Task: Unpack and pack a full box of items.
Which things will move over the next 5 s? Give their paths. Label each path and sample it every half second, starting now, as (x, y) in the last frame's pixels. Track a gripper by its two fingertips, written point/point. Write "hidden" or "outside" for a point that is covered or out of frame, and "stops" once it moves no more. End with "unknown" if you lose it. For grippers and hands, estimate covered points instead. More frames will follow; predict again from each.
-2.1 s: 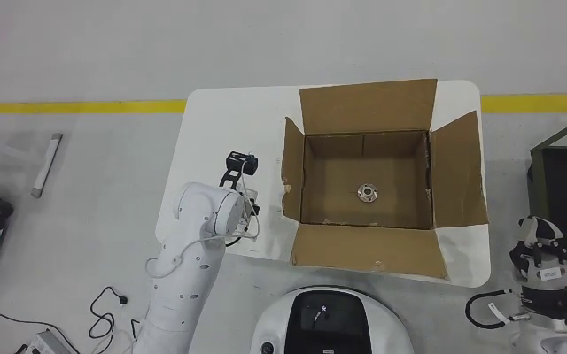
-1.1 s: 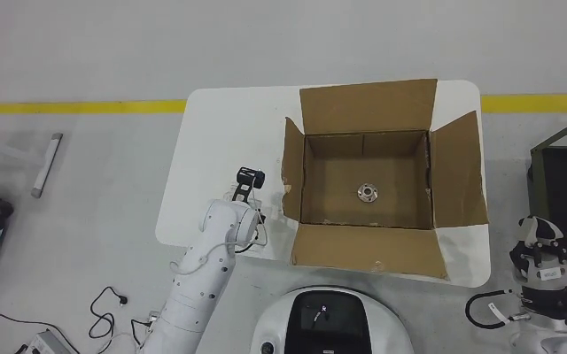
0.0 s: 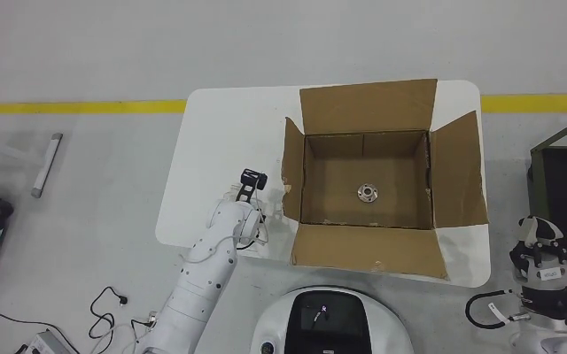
robot's left gripper: (247, 210)/(260, 214) (232, 204)/(273, 219) (227, 193)/(274, 211) (215, 168)/(270, 190) (210, 147)/(270, 176) stops
robot's right gripper: (528, 214)/(529, 214) (528, 214)/(529, 214) (528, 214)/(529, 214) (528, 214)/(529, 214) (528, 214)/(529, 214) (526, 202)/(527, 202) (466, 186)/(467, 185) (454, 181)/(455, 181) (387, 170)/(387, 169) stops

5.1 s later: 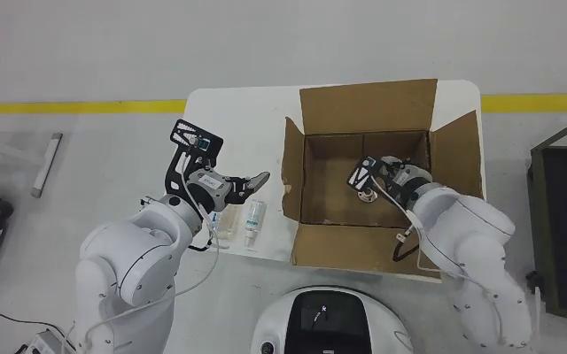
robot's right gripper: (385, 165)/(386, 165) (377, 170)/(377, 169) (370, 174)/(370, 173) (362, 180)/(362, 180) (354, 189)/(360, 177) (362, 198)/(369, 183) (365, 199)/(371, 183) (364, 201)/(370, 185) (365, 201)/(371, 187) (366, 198)/(369, 191) (367, 184)/(371, 177)

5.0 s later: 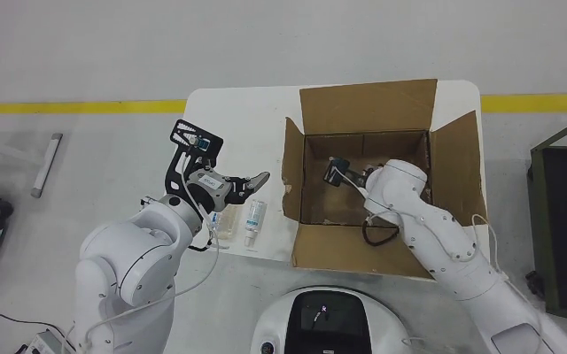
round metal flange: hidden (404, 163) (436, 150) (478, 142) (510, 159) (508, 204) (479, 233) (458, 247) (458, 250) stops
robot's right gripper: (367, 184)/(371, 177) (397, 161)/(405, 152) (435, 152)/(446, 144) (453, 144)/(465, 136) (520, 158)/(536, 151) (514, 208)/(526, 203) (475, 236)/(484, 232) (460, 251)/(469, 246) (460, 255)/(469, 251) (453, 256)/(477, 244) (513, 211)/(531, 206)

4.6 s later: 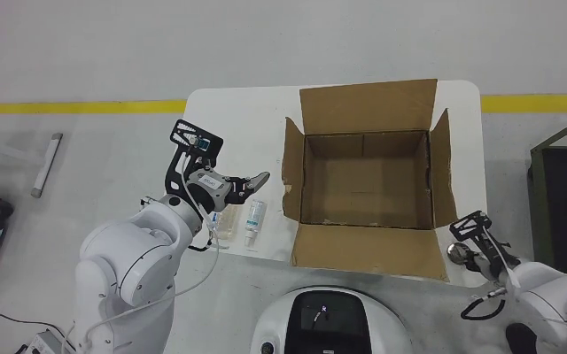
robot's left gripper: (212, 148)/(271, 178) (212, 148)/(271, 178) (212, 148)/(271, 178) (212, 148)/(271, 178) (212, 148)/(271, 178) (212, 148)/(271, 178) (212, 148)/(271, 178) (212, 148)/(271, 178) (212, 148)/(271, 178) (211, 149)/(270, 179) (192, 192)/(244, 217)
robot's right gripper: (455, 252)/(483, 239) (541, 194)/(543, 194) (469, 155)/(470, 155) (405, 172)/(406, 171) (433, 180)/(434, 180) (456, 149)/(456, 148) (529, 146)/(530, 146) (525, 148)/(525, 148) (548, 181)/(549, 181) (549, 193)/(550, 193) (549, 193)/(550, 193)

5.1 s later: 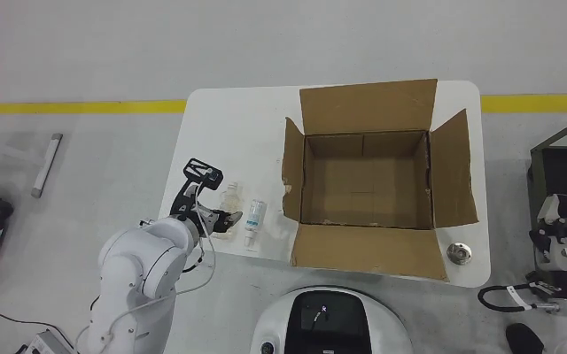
brown cardboard box: (369, 180) (369, 180) (370, 180) (372, 180) (374, 180) (376, 181) (378, 181) stops
robot's left gripper: (192, 192)/(244, 217) (191, 200)/(241, 222) (201, 209)/(244, 224) stops

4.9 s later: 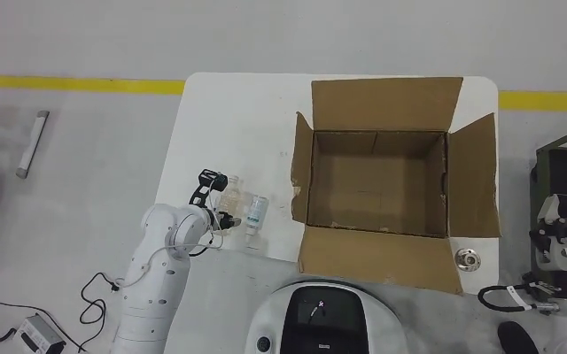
clear plastic bottle: (227, 206) (227, 206) (227, 206) (227, 206) (224, 199) (224, 175) (231, 161) (245, 152) (274, 136) (308, 126) (326, 135)
robot's left gripper: (200, 207)/(242, 223) (196, 202)/(239, 215) (196, 199)/(239, 212) (203, 204)/(240, 217) (213, 204)/(233, 211) (211, 177)/(235, 186) (221, 160)/(247, 170) (222, 160)/(247, 170) (264, 137)/(289, 154) (311, 132)/(333, 148) (313, 132)/(334, 147)
robot's right gripper: (549, 193)/(550, 193) (549, 193)/(550, 193) (549, 193)/(550, 193) (549, 193)/(550, 193) (549, 193)/(550, 193) (551, 192)/(552, 192) (556, 193)/(557, 193) (506, 191)/(507, 191) (503, 190)/(503, 190) (515, 191)/(516, 191) (515, 191)/(516, 191)

